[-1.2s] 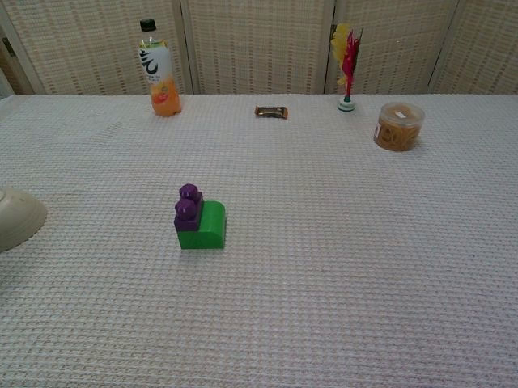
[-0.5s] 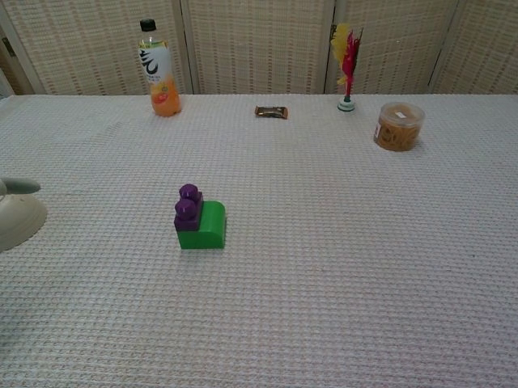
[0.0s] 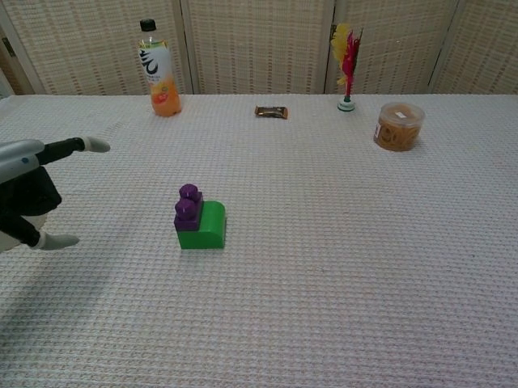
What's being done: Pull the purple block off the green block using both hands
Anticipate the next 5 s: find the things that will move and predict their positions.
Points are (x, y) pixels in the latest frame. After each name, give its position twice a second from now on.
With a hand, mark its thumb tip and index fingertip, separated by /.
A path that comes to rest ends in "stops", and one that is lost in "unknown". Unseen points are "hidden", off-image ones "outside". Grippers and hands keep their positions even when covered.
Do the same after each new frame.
purple block: (189, 209) (189, 209) (189, 209) (189, 209) (190, 211) (185, 210) (183, 196) (194, 176) (200, 165) (205, 161) (211, 164)
green block: (202, 225) (202, 225) (202, 225) (202, 225) (203, 228) (199, 227) (199, 214) (212, 196) (219, 185) (225, 182) (232, 186)
left robot hand: (79, 240)/(110, 149) (143, 238)/(159, 164) (184, 233)/(189, 177) (193, 236)/(198, 188) (198, 239)/(203, 197) (194, 235)/(200, 198) (194, 222)/(199, 185) (207, 204)/(211, 166) (213, 193)/(217, 155) (220, 189)/(222, 152) (227, 192)/(228, 155)
right robot hand: outside outside outside outside outside outside (474, 230)/(430, 157) (400, 234)/(367, 162) (324, 219)/(307, 150) (292, 206)/(285, 144) (269, 207)/(267, 151)

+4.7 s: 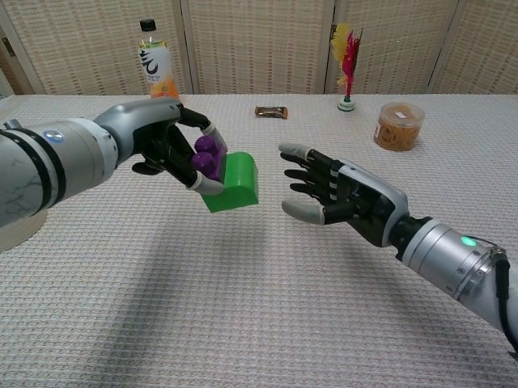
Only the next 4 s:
purple block: (210, 160) (213, 168) (226, 172) (238, 162) (224, 137) (187, 126) (169, 166) (175, 196) (190, 231)
green block: (230, 182) (234, 189) (242, 195) (241, 193) (257, 194) (291, 158) (344, 150) (359, 175) (355, 175)
left robot hand: (224, 188)/(227, 151) (229, 195)/(231, 158) (241, 201)/(241, 164) (250, 193)/(244, 144) (238, 169)/(235, 123) (201, 156)/(202, 119) (181, 193)/(185, 159) (178, 215)/(186, 172) (176, 229)/(185, 162)
right robot hand: (282, 205)/(278, 147) (259, 210)/(258, 155) (253, 212)/(255, 169) (250, 213)/(252, 169) (266, 213)/(264, 166) (303, 179)/(289, 130) (359, 169)/(334, 123) (373, 193)/(349, 151) (369, 192)/(343, 151)

